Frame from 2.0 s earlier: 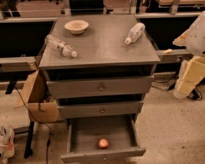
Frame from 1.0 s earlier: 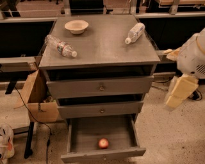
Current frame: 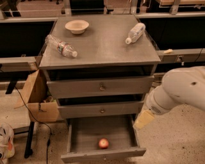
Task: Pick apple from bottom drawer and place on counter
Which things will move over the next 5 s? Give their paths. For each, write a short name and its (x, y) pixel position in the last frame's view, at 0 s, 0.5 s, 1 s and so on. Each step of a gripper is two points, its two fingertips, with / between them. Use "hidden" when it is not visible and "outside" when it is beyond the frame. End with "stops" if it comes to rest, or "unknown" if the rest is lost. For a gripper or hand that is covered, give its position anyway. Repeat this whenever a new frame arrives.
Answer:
robot gripper with yellow fingers: (135, 128)/(146, 103) (132, 127)/(144, 105) (129, 125)/(143, 107) (126, 130)/(140, 115) (123, 135)/(138, 122) (115, 142)/(132, 132) (107, 147)/(124, 138) (103, 143)/(119, 138) (102, 140)/(119, 137) (100, 138)/(118, 137) (98, 136)/(118, 135)

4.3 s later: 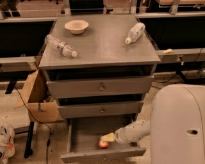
robot gripper with yellow fingers: (101, 139)/(118, 137) (98, 137)/(118, 136) (96, 135)/(118, 134) (95, 134)/(118, 133) (96, 134)/(118, 134) (96, 136)/(119, 135) (95, 140)/(118, 139) (92, 144)/(116, 142) (92, 146)/(115, 145) (91, 144)/(115, 145) (95, 145)/(114, 145)

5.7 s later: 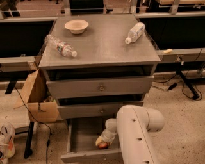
red apple: (103, 144) (107, 144) (116, 140) (127, 134) (142, 128) (148, 123) (149, 117) (151, 102) (150, 72) (145, 49) (138, 44)
robot gripper with yellow fingers: (96, 145)/(109, 145) (101, 145)/(113, 145) (109, 142)/(121, 141) (120, 136)/(132, 134) (133, 131)/(143, 128) (138, 124)/(148, 122) (139, 119)/(149, 117) (139, 103)/(148, 101) (136, 74)/(144, 72) (131, 51)/(140, 51) (124, 45)/(133, 46)

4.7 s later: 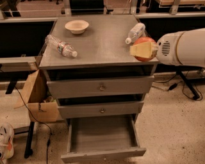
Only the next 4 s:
red apple: (145, 49) (134, 41) (120, 37) (108, 34) (102, 37) (109, 42) (113, 45) (115, 46) (116, 46)
robot gripper with yellow fingers: (130, 51)/(139, 51) (121, 42)/(130, 43) (109, 37)/(117, 39) (97, 35)/(106, 37) (93, 37)/(107, 41) (99, 42)/(115, 46) (104, 45)/(120, 49) (105, 45)/(124, 50) (102, 44)/(128, 49)

